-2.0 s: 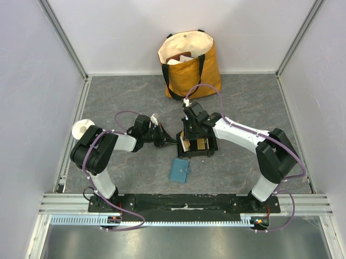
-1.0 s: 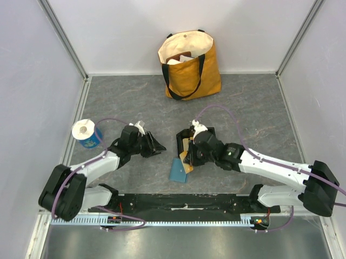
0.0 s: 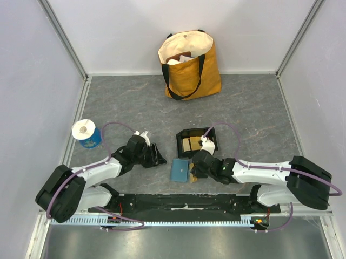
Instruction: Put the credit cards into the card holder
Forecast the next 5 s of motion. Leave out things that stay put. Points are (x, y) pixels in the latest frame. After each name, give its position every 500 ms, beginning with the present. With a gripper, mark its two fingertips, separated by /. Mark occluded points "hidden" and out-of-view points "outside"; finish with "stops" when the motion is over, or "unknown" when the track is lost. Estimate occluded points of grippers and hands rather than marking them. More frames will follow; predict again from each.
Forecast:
blue card holder: (180, 170) (176, 170) (173, 170) (172, 170) (171, 171) (170, 172) (170, 172) (169, 171) (168, 170) (166, 170) (164, 172)
gold credit card: (193, 173) (188, 172) (184, 170) (181, 168) (178, 168) (176, 170) (173, 170) (172, 171) (176, 171) stops
robot's left gripper: (160, 163)/(166, 162) (168, 163)/(171, 163) (166, 164)/(171, 163) (162, 164)/(172, 162) (164, 160)/(175, 158) (167, 161)/(172, 161) (163, 162)/(171, 161) (163, 163)/(165, 163) (160, 164)/(160, 164) (156, 164)/(156, 164) (149, 169)/(149, 169)
robot's right gripper: (192, 171)/(192, 171) (186, 171)/(186, 171) (181, 169)/(181, 169) (178, 167)/(178, 167) (175, 167)/(175, 167) (172, 169)/(172, 169) (169, 169)/(169, 169) (167, 170)/(167, 170) (177, 168)/(177, 168) (179, 171)/(179, 171) (176, 170)/(176, 170)

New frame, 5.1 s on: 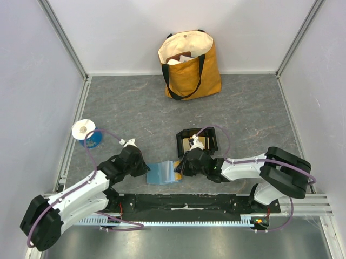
blue card holder: (164, 173) (169, 174) (172, 174) (172, 174) (172, 174) (172, 174) (172, 174) (172, 175) (173, 175) (175, 175) (177, 175)
gold credit card: (178, 170) (170, 169) (180, 168) (189, 171) (188, 173) (180, 171) (184, 171) (183, 173) stops
robot's left gripper: (149, 169)/(149, 169) (158, 169)/(158, 169) (159, 168)/(159, 168) (158, 168)/(158, 168) (158, 168)/(158, 168) (160, 168)/(160, 168) (159, 167)/(159, 167) (158, 168)/(158, 168) (160, 170)/(160, 170) (164, 169)/(164, 169) (164, 169)/(164, 169)
robot's right gripper: (175, 170)/(175, 170) (167, 168)/(167, 168) (181, 161)/(181, 161) (188, 170)/(188, 170) (188, 173)/(188, 173) (174, 169)/(174, 169) (182, 167)/(182, 167) (166, 164)/(166, 164) (181, 174)/(181, 174) stops

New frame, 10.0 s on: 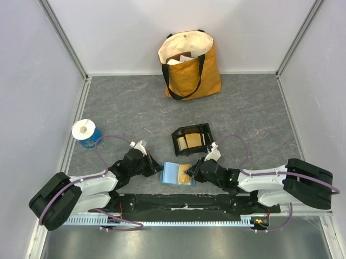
blue card holder: (177, 174) (177, 174) (177, 174) (177, 174) (177, 175) (177, 175) (177, 175) (177, 175) (178, 174) (181, 171) (184, 170)
gold credit card: (184, 174) (183, 173) (181, 173) (178, 173) (176, 174) (174, 174) (171, 174) (171, 174) (171, 173) (174, 169) (176, 169)
robot's left gripper: (164, 168)/(164, 168) (164, 168)/(164, 168) (164, 168)/(164, 168) (164, 168)/(164, 168) (164, 168)/(164, 168) (164, 169)/(164, 169) (164, 169)/(164, 169) (164, 169)/(164, 169) (164, 167)/(164, 167) (166, 164)/(166, 164) (170, 165)/(170, 165)
robot's right gripper: (186, 172)/(186, 172) (184, 171)/(184, 171) (182, 171)/(182, 171) (179, 172)/(179, 172) (177, 172)/(178, 173) (177, 172)/(182, 173) (175, 173)/(177, 173) (173, 172)/(177, 172) (192, 124)/(201, 126) (190, 134)/(202, 133) (186, 141)/(201, 138)

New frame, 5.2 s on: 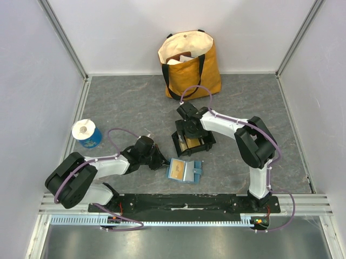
gold credit card: (192, 142) (184, 143) (181, 145) (176, 146) (175, 146) (175, 145) (175, 146) (175, 146) (174, 145) stops
black card tray: (194, 141) (193, 140) (189, 142) (185, 143) (185, 143) (184, 143) (182, 144) (181, 144) (180, 143) (179, 142) (177, 142)
robot's right gripper: (185, 142)/(199, 138) (187, 138)/(191, 137) (184, 139)/(186, 138) (186, 136)/(186, 136) (179, 138)/(179, 138) (171, 143)/(173, 142) (165, 147)/(172, 145) (164, 148)/(171, 146) (166, 147)/(169, 146) stops

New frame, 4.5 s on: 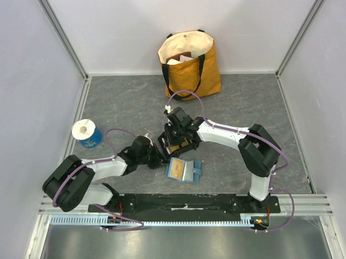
blue card holder: (184, 170) (184, 170) (184, 170) (182, 170) (182, 171) (179, 173) (177, 176) (174, 178) stops
gold credit card: (177, 169) (177, 169) (177, 169) (176, 169) (175, 170) (173, 172) (171, 175) (168, 177) (168, 178) (167, 178) hidden
gold credit card: (173, 145) (172, 145) (171, 144) (169, 142) (178, 136) (177, 145) (175, 154) (174, 164) (169, 167) (165, 168) (165, 170)
robot's left gripper: (170, 163)/(170, 163) (170, 163)/(170, 163) (170, 163)/(170, 163) (169, 163)/(169, 163) (168, 164)/(168, 164) (164, 165)/(164, 165) (161, 171)/(161, 171) stops
robot's right gripper: (166, 146)/(168, 146) (166, 145)/(167, 145) (166, 145)/(167, 144) (169, 141)/(169, 141) (178, 134)/(178, 134) (186, 149)/(186, 149) (177, 165)/(177, 165) (176, 164)/(176, 164) (168, 168)/(168, 168) stops

